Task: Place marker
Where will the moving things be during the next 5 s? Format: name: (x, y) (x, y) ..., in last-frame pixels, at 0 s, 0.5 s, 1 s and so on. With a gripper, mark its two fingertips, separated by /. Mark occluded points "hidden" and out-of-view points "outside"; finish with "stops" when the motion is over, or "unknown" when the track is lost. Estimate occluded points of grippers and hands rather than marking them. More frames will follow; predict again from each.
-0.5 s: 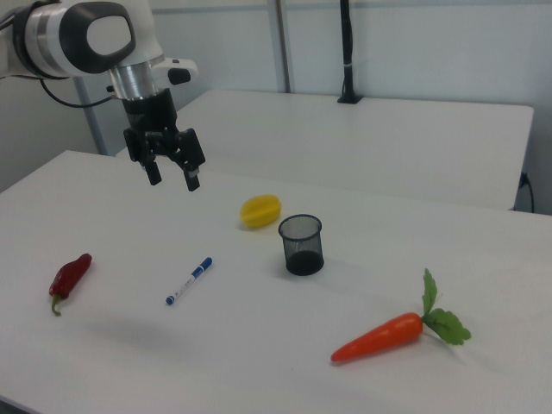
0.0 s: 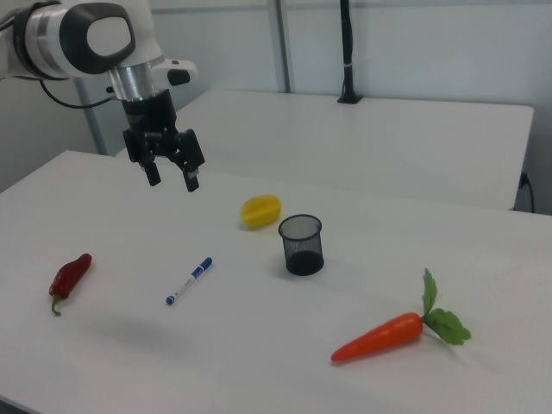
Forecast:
blue and white marker: (190, 280) (190, 280) (190, 280) (190, 280) (190, 280) (189, 280) (188, 279) (202, 251) (216, 223) (235, 205) (262, 205)
gripper: (194, 189)/(160, 184) (188, 202)/(154, 197) (184, 231)/(154, 224) (194, 253)/(165, 246) (203, 267)/(178, 259) (205, 274)/(191, 269) (202, 273)/(196, 271) (196, 247)/(191, 245) (208, 213)/(202, 212) (260, 189)/(255, 187) (306, 169)/(300, 167)

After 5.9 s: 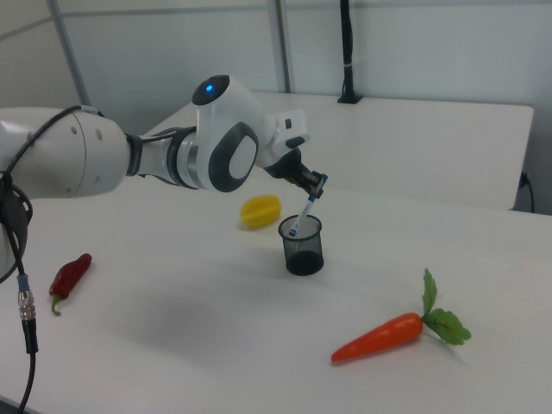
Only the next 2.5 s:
blue and white marker: (308, 205) (307, 222) (306, 236) stops
gripper: (320, 194)/(315, 192) (325, 196)/(307, 189) (316, 184)/(286, 174) (245, 178)/(215, 171) (192, 174)/(159, 169) (185, 187)/(150, 181)

